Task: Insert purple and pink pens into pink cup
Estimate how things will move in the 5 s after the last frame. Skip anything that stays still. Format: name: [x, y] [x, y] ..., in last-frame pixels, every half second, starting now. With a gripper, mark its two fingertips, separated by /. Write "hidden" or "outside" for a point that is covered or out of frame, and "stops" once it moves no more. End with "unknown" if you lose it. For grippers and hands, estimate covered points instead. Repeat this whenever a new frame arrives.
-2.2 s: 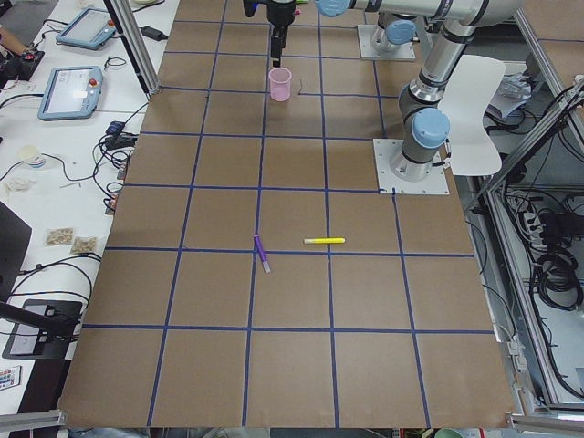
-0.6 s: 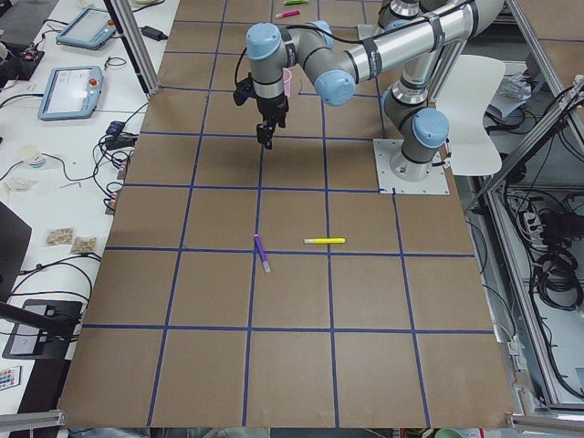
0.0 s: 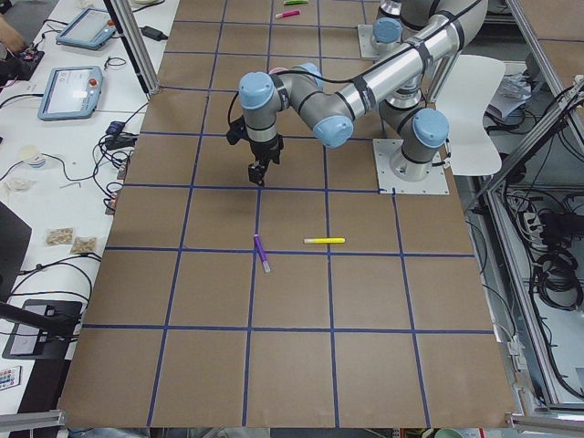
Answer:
purple pen: [262, 253] [262, 253] [262, 253] [262, 253] [262, 253] [262, 253] [264, 252] [263, 242] [261, 227] [259, 198] [260, 184]
pink pen: [287, 14] [287, 14] [287, 14] [287, 14] [287, 14] [287, 14] [288, 14] hidden hidden hidden [274, 20]
robot's left gripper: [258, 197]/[273, 176] [248, 219]/[265, 200] [250, 235]/[268, 217] [251, 247]/[269, 228] [252, 251]/[269, 233] [254, 251]/[268, 236] [257, 249]/[264, 241] [256, 244]/[260, 241] [251, 222]/[255, 219] [250, 194]/[253, 191] [249, 176]/[253, 173]
robot's right gripper: outside outside outside [295, 8]/outside [296, 13]/[288, 6] [297, 16]/[290, 10] [295, 15]/[292, 13] [296, 8]/[294, 7] outside outside [279, 14]/[276, 12]

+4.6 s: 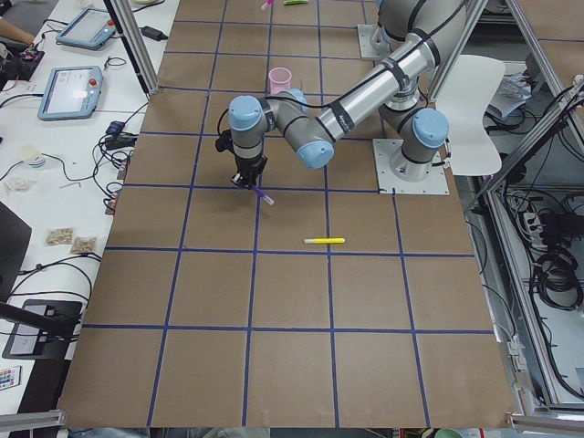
purple pen: [259, 192] [260, 182] [262, 173] [261, 166] [260, 160] [260, 157] [259, 149] [260, 111] [261, 72] [265, 68] [270, 67]
pink pen: [269, 1] [275, 24] [280, 47] hidden hidden hidden hidden hidden [278, 78] stops
robot's left gripper: [250, 190]/[253, 187] [249, 174]/[253, 171] [252, 167]/[255, 164] [251, 160]/[254, 157] [250, 157]/[254, 153] [249, 152]/[252, 148] [249, 150]/[252, 147] [247, 116]/[250, 112] [247, 69]/[249, 65] [254, 50]/[256, 47] [259, 52]/[261, 48]
robot's right gripper: outside [281, 18]/[278, 17] [287, 39]/[283, 37] [288, 50]/[284, 49] [288, 56]/[284, 55] [287, 60]/[283, 59] [291, 52]/[271, 45] [281, 7]/outside outside outside outside

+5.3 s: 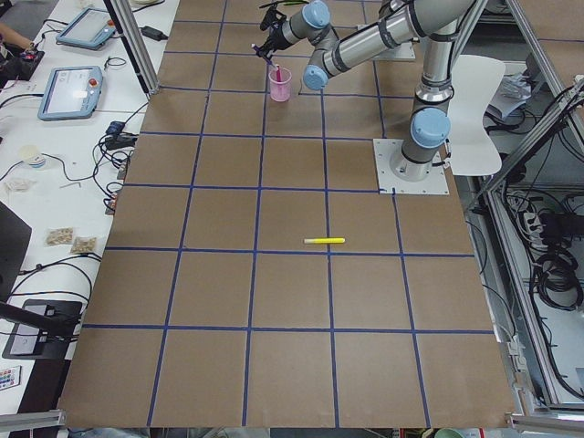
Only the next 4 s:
purple pen: [273, 66] [274, 71] [275, 76] [277, 80] [278, 84] stops
robot's left gripper: [259, 55]/[260, 52] [260, 61]/[262, 58] [263, 67]/[265, 63] [265, 75]/[268, 68] [267, 84]/[274, 67] [262, 78]/[268, 60] [252, 75]/[255, 56] [260, 80]/[262, 63] [264, 68]/[266, 51]

